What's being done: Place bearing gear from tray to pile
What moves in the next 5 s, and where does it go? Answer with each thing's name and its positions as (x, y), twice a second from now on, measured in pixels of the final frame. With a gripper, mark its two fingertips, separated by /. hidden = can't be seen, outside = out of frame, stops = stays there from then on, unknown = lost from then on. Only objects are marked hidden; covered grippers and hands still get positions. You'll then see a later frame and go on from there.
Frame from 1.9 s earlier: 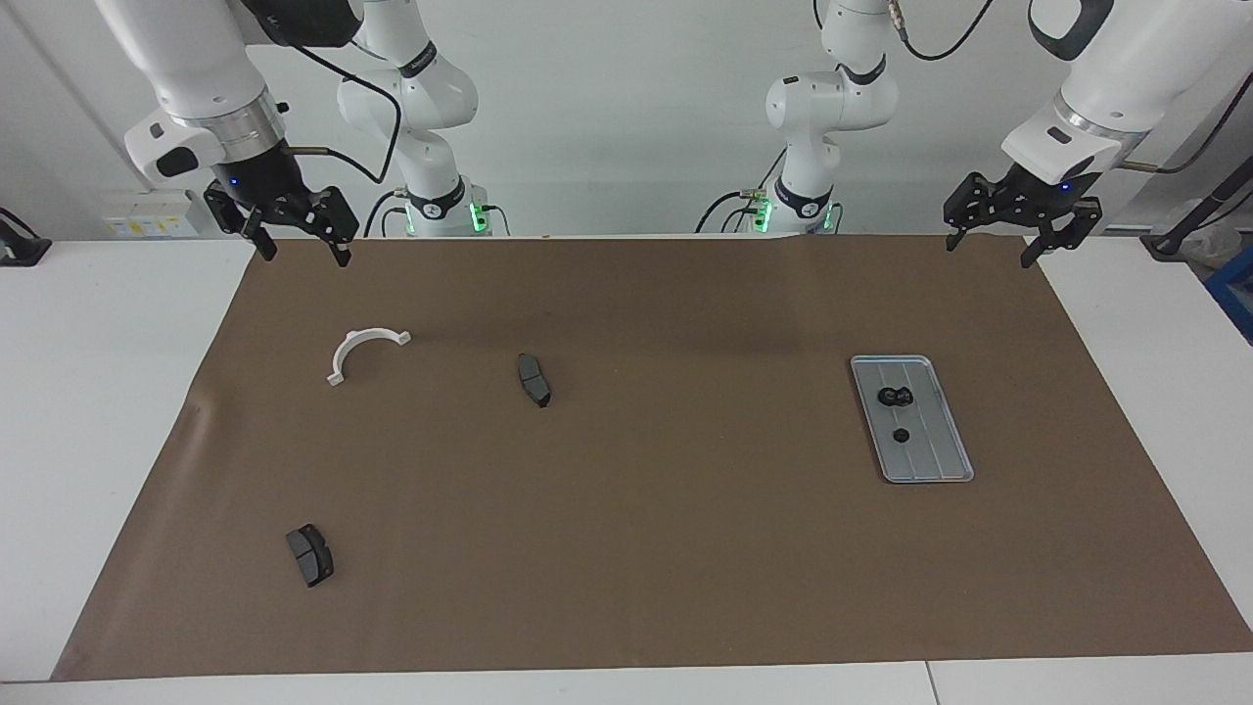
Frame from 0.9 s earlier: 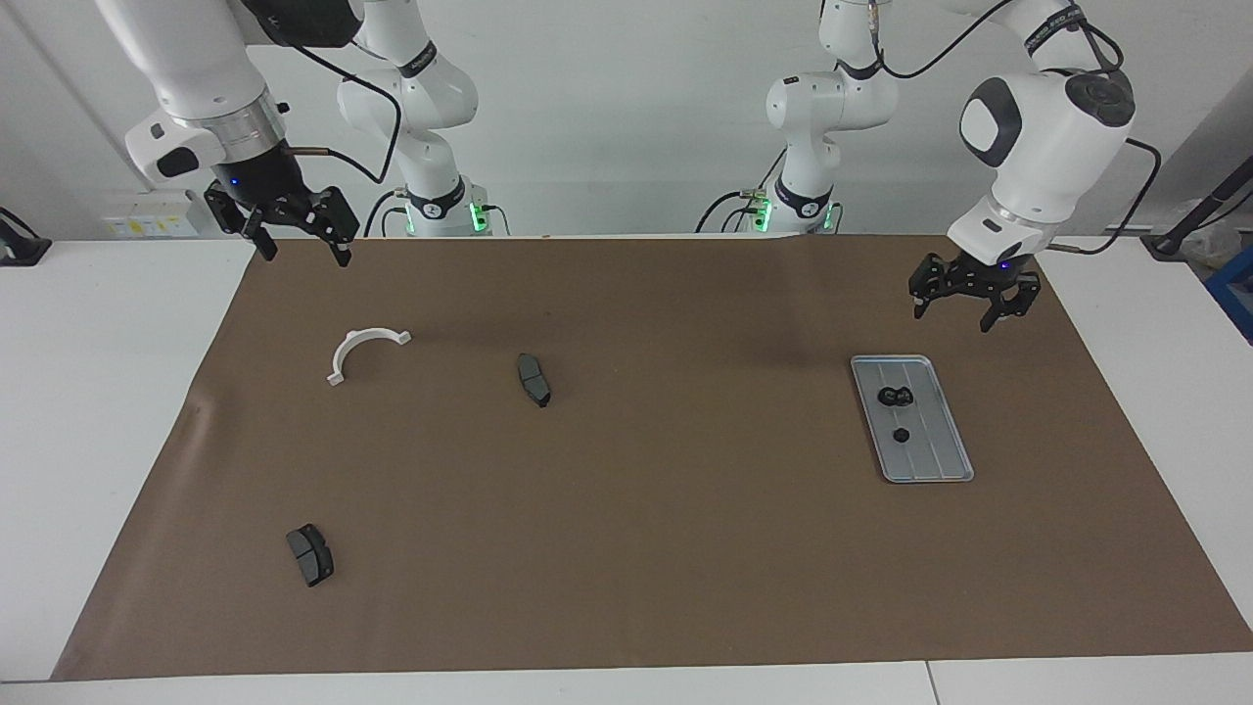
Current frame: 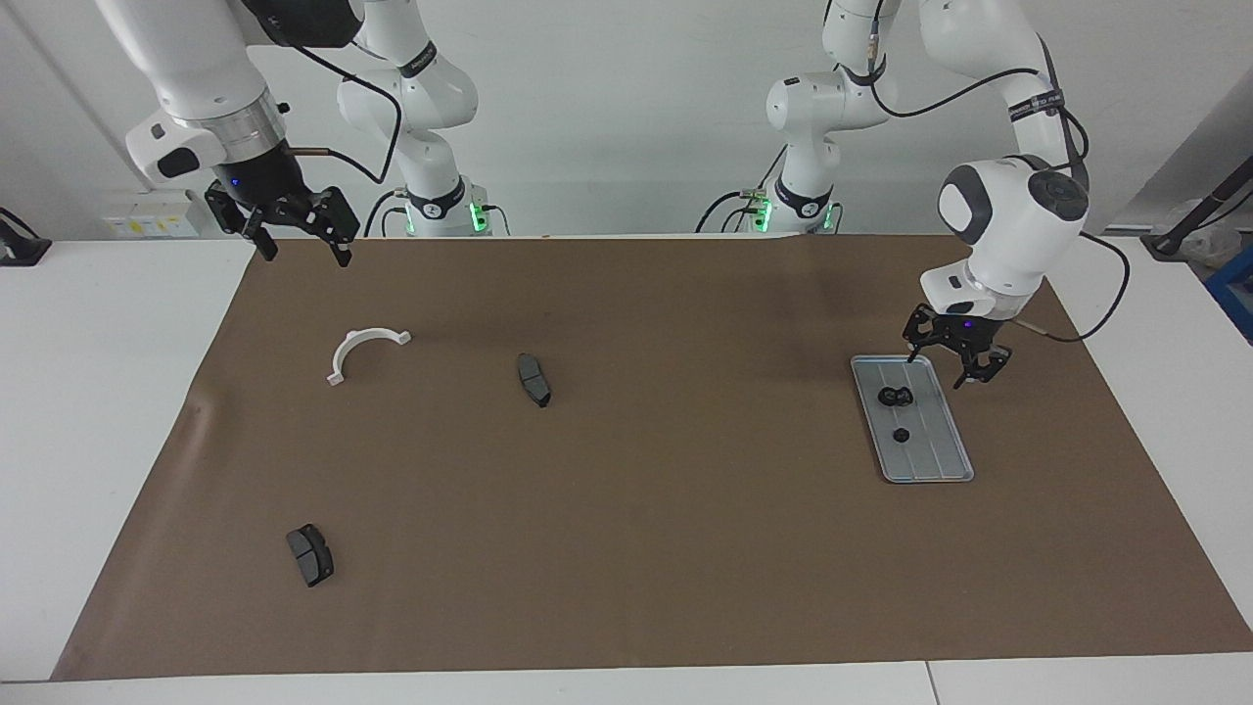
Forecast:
black bearing gear: (905, 396) (905, 396) (905, 396) (905, 396) (905, 398) (913, 401) (893, 404) (788, 396) (707, 378) (649, 400) (632, 419)
robot's left gripper: (917, 361)/(961, 385) (909, 381)/(936, 407) (903, 387)/(927, 413) (900, 390)/(920, 413) (902, 393)/(917, 410) (910, 396)/(924, 410) (899, 401)/(916, 415) (771, 394)/(791, 401) (695, 379)/(715, 380) (638, 404)/(658, 402) (619, 412)/(642, 410)
robot's right gripper: (272, 255)/(341, 261) (272, 255)/(341, 261) (272, 255)/(341, 261) (272, 255)/(341, 261) (272, 255)/(341, 261) (272, 255)/(341, 261) (272, 255)/(341, 261) (272, 255)/(341, 261) (272, 271)/(341, 277) (274, 276)/(342, 282) (333, 337)/(398, 338)

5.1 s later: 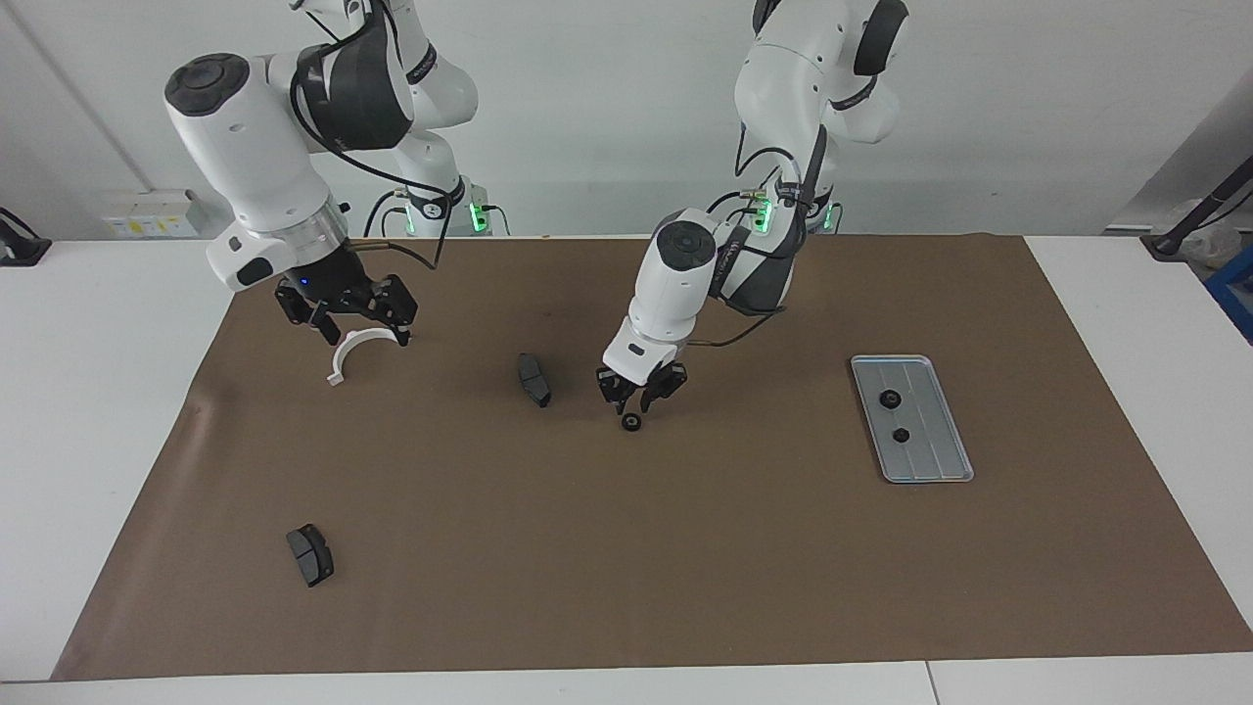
black bearing gear: (630, 421) (633, 422) (634, 423) (634, 423) (634, 423) (634, 423) (634, 423) (632, 423) (528, 433) (408, 449) (352, 453)
small black bearing gear: (901, 435) (901, 435) (901, 435) (901, 435) (901, 435) (901, 435) (901, 435) (896, 435) (845, 428) (736, 402) (664, 389)
robot's left gripper: (617, 412)/(641, 410) (621, 418)/(661, 414) (755, 442)/(794, 436) (867, 420)/(907, 425) (889, 433)/(927, 440) (886, 431)/(916, 436) (888, 434)/(912, 437) (896, 435)/(910, 437) (884, 435)/(898, 435) (728, 405)/(742, 404) (647, 386)/(663, 385)
robot's right gripper: (339, 342)/(404, 343) (421, 389)/(483, 387) (522, 409)/(582, 407) (597, 415)/(652, 412) (613, 422)/(665, 418) (610, 423)/(661, 420) (619, 425)/(650, 423) (625, 425)/(644, 424) (546, 432)/(568, 432) (398, 448)/(422, 447) (329, 454)/(351, 451)

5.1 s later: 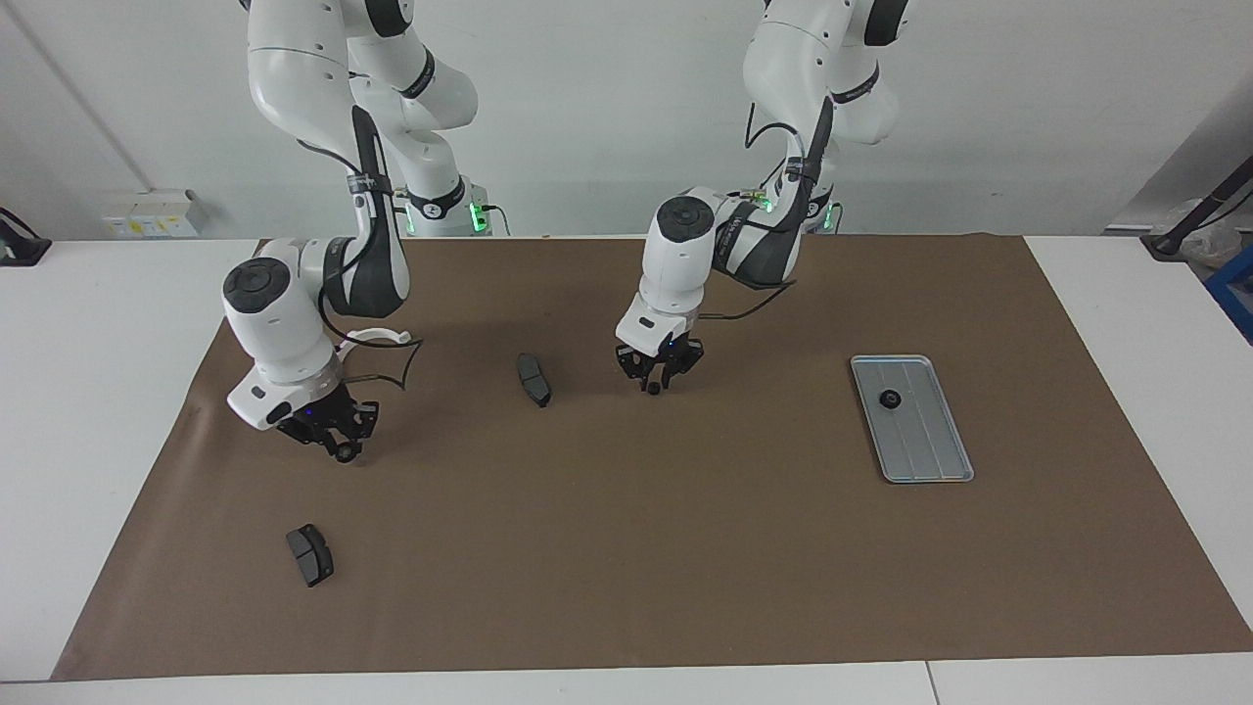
black bearing gear: (889, 398) (889, 398) (889, 398) (889, 398) (889, 398) (889, 398) (889, 398) (892, 403) (888, 410) (846, 411) (792, 404)
robot's left gripper: (643, 389)/(661, 387) (670, 406)/(716, 397) (817, 398)/(866, 393) (877, 386)/(922, 390) (874, 387)/(915, 389) (878, 397)/(913, 398) (878, 404)/(906, 405) (887, 408)/(907, 409) (888, 417)/(909, 417) (841, 418)/(861, 416) (793, 414)/(812, 410)
robot's right gripper: (332, 452)/(354, 450) (338, 450)/(373, 446) (362, 441)/(422, 435) (479, 400)/(540, 396) (592, 384)/(648, 381) (632, 395)/(683, 393) (632, 392)/(682, 389) (634, 386)/(684, 384) (641, 388)/(676, 386) (650, 389)/(662, 388) (635, 391)/(648, 391)

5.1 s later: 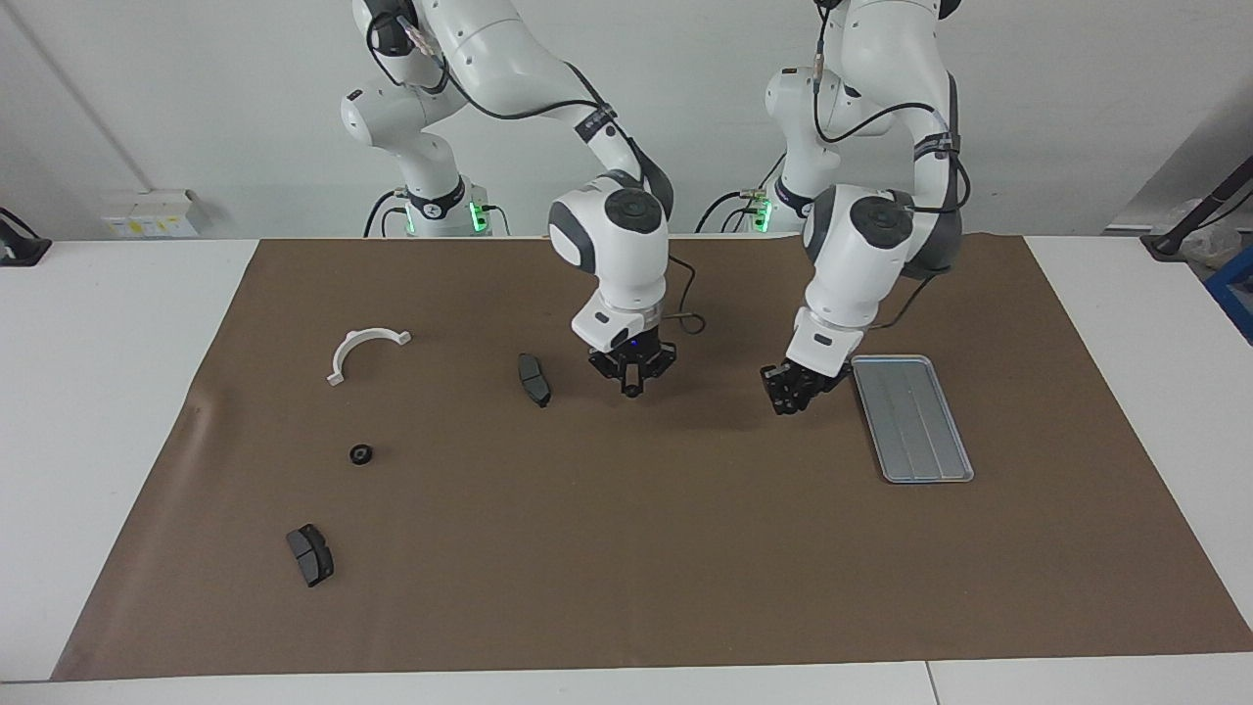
small black bearing gear: (630, 390) (489, 415) (427, 486) (424, 518) stops
black bearing gear: (785, 403) (693, 394) (647, 404) stops
robot's left gripper: (780, 412)/(800, 408) (680, 401)/(700, 399) (620, 408)/(656, 406) (691, 430)/(744, 419) (869, 363)/(927, 353) (933, 266)/(997, 261) (928, 279)/(992, 275) (930, 285)/(995, 282) stops
robot's right gripper: (624, 391)/(637, 391) (474, 419)/(489, 418) (407, 492)/(422, 492) (416, 518)/(433, 518) (411, 507)/(470, 505) (508, 435)/(569, 430) (600, 396)/(656, 390) (625, 404)/(675, 398) (622, 406)/(673, 399) (622, 410)/(673, 403) (628, 414)/(663, 409)

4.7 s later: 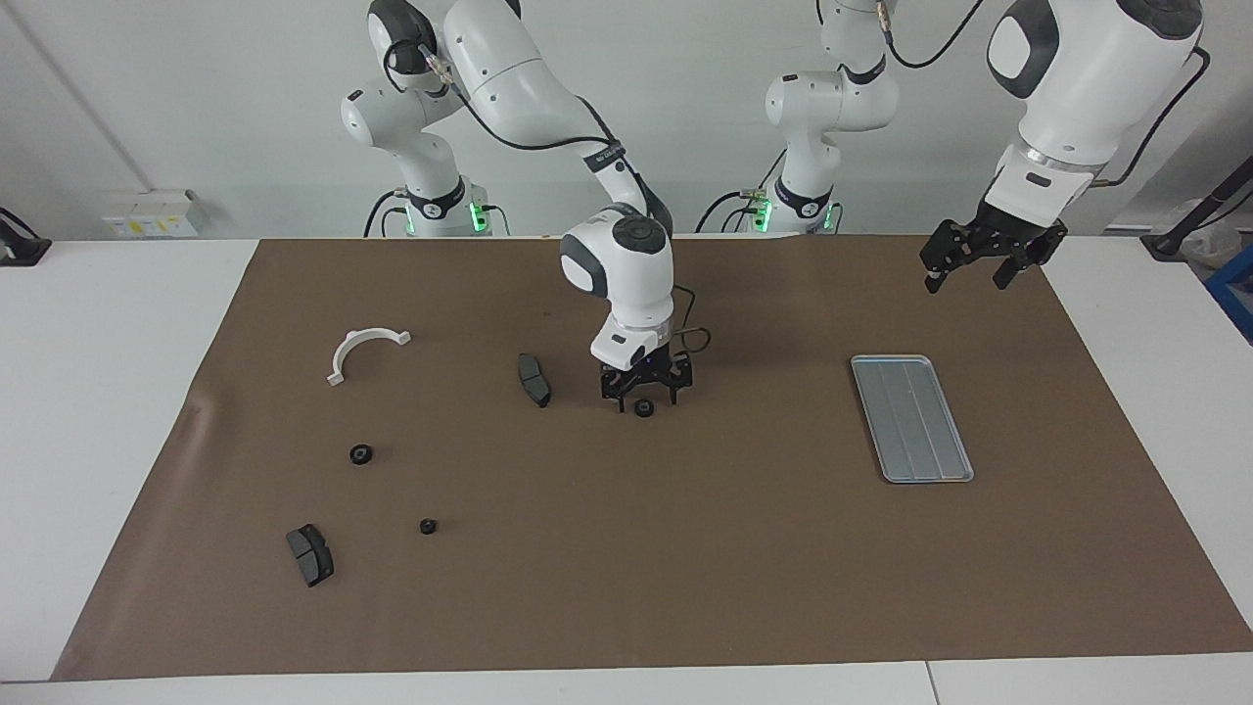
black bearing gear: (644, 407) (646, 406) (634, 413) (510, 409) (413, 419) stops
robot's right gripper: (623, 411)/(672, 404) (636, 413)/(657, 410) (623, 420)/(643, 418) (497, 415)/(520, 413) (402, 425)/(424, 422) (396, 428)/(417, 424) (382, 428)/(429, 422) (353, 418)/(415, 418) (272, 361)/(340, 367) (224, 276)/(295, 282) (231, 269)/(302, 273)

